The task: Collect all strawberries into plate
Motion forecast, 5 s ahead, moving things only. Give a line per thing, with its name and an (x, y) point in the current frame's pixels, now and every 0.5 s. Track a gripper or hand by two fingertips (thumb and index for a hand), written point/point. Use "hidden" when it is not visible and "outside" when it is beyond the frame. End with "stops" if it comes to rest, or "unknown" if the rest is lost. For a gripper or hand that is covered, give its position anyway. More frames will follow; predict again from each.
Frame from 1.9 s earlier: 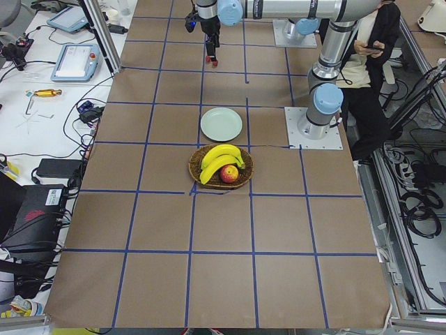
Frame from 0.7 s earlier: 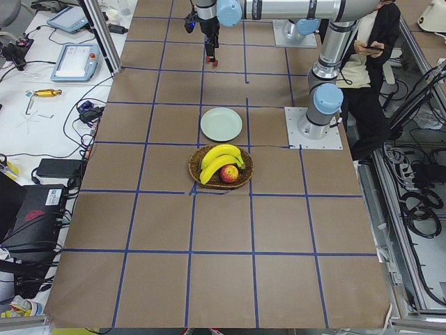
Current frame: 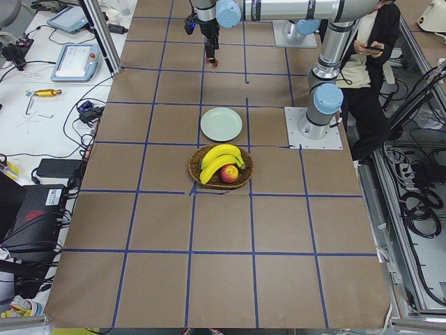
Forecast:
robot's left gripper: (213, 64)/(216, 51) (214, 64)/(217, 51) (214, 65)/(217, 52) (214, 65)/(217, 52) (215, 67)/(218, 54) (215, 67)/(218, 54) (215, 67)/(218, 54) (215, 67)/(218, 54) (215, 67)/(217, 54) (213, 68)/(215, 55) (209, 83)/(210, 68)
robot's right gripper: (214, 3)/outside (213, 4)/outside (209, 14)/(208, 4) (207, 34)/(209, 24) (210, 46)/(213, 38) (210, 52)/(214, 45) (211, 53)/(214, 46) (212, 54)/(214, 49) (211, 49)/(212, 46) (205, 36)/(206, 33) (208, 46)/(209, 43)

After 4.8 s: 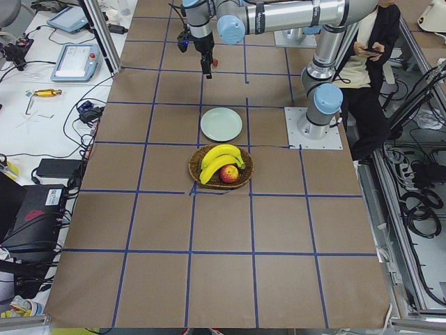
hand on the right: (374, 45)/(371, 56) (372, 46)/(370, 56) (373, 47)/(370, 58) (375, 49)/(369, 61) (370, 79)/(371, 86) (367, 92)/(372, 98) (367, 92)/(372, 98) (367, 92)/(372, 98) (376, 75)/(382, 80) (393, 44)/(400, 44) (410, 12)/(418, 9)
robot's left gripper: (210, 79)/(211, 64) (209, 88)/(210, 74) (208, 91)/(209, 76) (208, 91)/(209, 77) (208, 91)/(209, 77) (208, 90)/(210, 76) (209, 87)/(210, 72) stops
robot's right gripper: (206, 41)/(207, 38) (211, 59)/(212, 56) (216, 74)/(216, 71) (218, 80)/(218, 76) (216, 77)/(216, 68) (206, 59)/(207, 49) (197, 46)/(202, 36) (201, 52)/(209, 43) (206, 59)/(214, 50) (205, 62)/(213, 52) (206, 62)/(211, 56)

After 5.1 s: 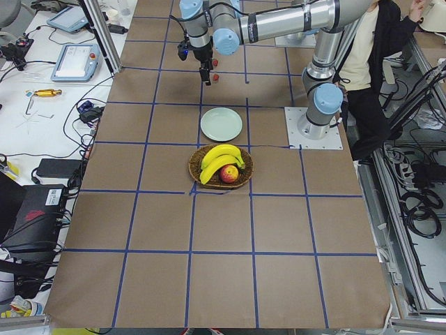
hand on the left: outside outside outside outside outside outside outside outside outside (391, 46)/(394, 54) (420, 17)/(424, 22)
hand on the right: (414, 4)/(422, 0) (419, 7)/(427, 3) (422, 8)/(430, 5) (423, 8)/(431, 5) (423, 7)/(432, 4) (424, 7)/(432, 3) (423, 10)/(431, 8) (420, 20)/(427, 21) (393, 49)/(393, 53) (375, 70)/(372, 77) (373, 76)/(370, 83)
robot's right gripper: (207, 61)/(211, 57) (202, 54)/(205, 51) (205, 59)/(207, 55) (215, 75)/(216, 71) (219, 82)/(220, 78) (220, 84)/(221, 76) (214, 71)/(216, 61) (212, 60)/(210, 49) (215, 57)/(213, 47) (213, 62)/(215, 52) (213, 65)/(216, 56)

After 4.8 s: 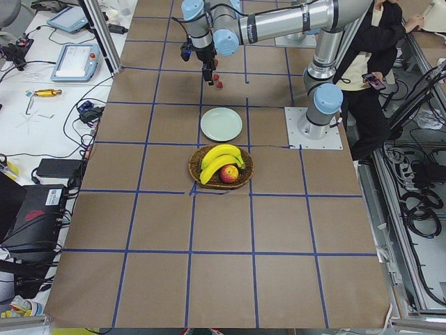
red strawberry: (215, 63) hidden hidden hidden hidden hidden hidden hidden hidden (217, 93) (217, 93)
hand on the left: (420, 17)/(424, 22) (420, 17)/(424, 22) (422, 14)/(426, 18) (428, 5)/(434, 7) (428, 4)/(433, 7) (426, 4)/(431, 7) (424, 6)/(429, 8) (420, 9)/(425, 12) (416, 12)/(422, 15) stops
robot's left gripper: (212, 85)/(214, 71) (212, 86)/(214, 72) (212, 86)/(214, 72) (212, 86)/(214, 73) (211, 90)/(214, 76) (210, 100)/(212, 85) stops
robot's right gripper: (213, 65)/(215, 55) (215, 65)/(217, 59) (216, 65)/(217, 61) (208, 57)/(209, 54) (204, 57)/(205, 54) (210, 73)/(210, 70) (216, 86)/(216, 83) (220, 93)/(220, 89) (221, 95)/(220, 91) (219, 90)/(218, 81) (215, 62)/(215, 52)

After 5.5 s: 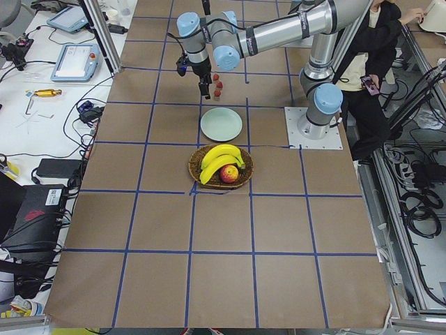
red strawberry: (217, 93) (217, 93) (217, 93) (217, 93) (217, 93) (217, 93) (217, 98) (216, 110) (219, 124) (224, 129) (229, 130)
hand on the left: (420, 10)/(424, 16) (408, 23)/(412, 30) (397, 36)/(401, 43) (373, 62)/(376, 70) (364, 73)/(365, 82) (363, 75)/(362, 83) (363, 76)/(361, 84) (363, 75)/(361, 84) (363, 75)/(361, 84) (378, 64)/(378, 72) (400, 48)/(403, 55)
robot's left gripper: (208, 99)/(210, 85) (205, 93)/(207, 79) (209, 93)/(211, 80) (211, 97)/(215, 85) (213, 98)/(218, 87) (218, 96)/(220, 92) (215, 95)/(217, 91) (215, 108)/(217, 104) (219, 125)/(222, 121) (214, 122)/(221, 110) (212, 100)/(218, 87)
robot's right gripper: (209, 21)/(208, 11) (210, 1)/outside stops

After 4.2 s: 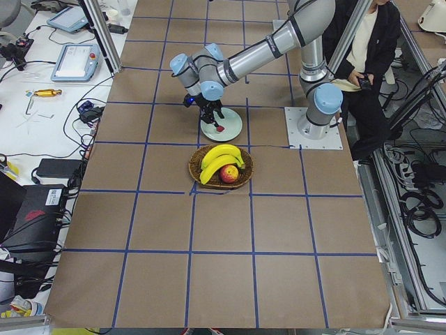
red strawberry: (220, 128) (226, 129) (231, 130) stops
red strawberry: hidden hidden (220, 85) (220, 85) (220, 85) (220, 85) (217, 89) (211, 97) (218, 120) (225, 127) (226, 127)
hand on the left: (363, 75)/(361, 84) (385, 59)/(386, 67) (407, 43)/(410, 49) (419, 40)/(424, 45) (422, 50)/(428, 53) outside outside outside outside outside outside
robot's left gripper: (219, 126)/(222, 121) (212, 115)/(219, 103) (214, 95)/(218, 82) (217, 89)/(220, 77) (218, 89)/(221, 78) (221, 88)/(223, 82) (216, 85)/(217, 81) (212, 101)/(214, 97) (219, 123)/(222, 118) (212, 115)/(218, 104) (209, 89)/(211, 76)

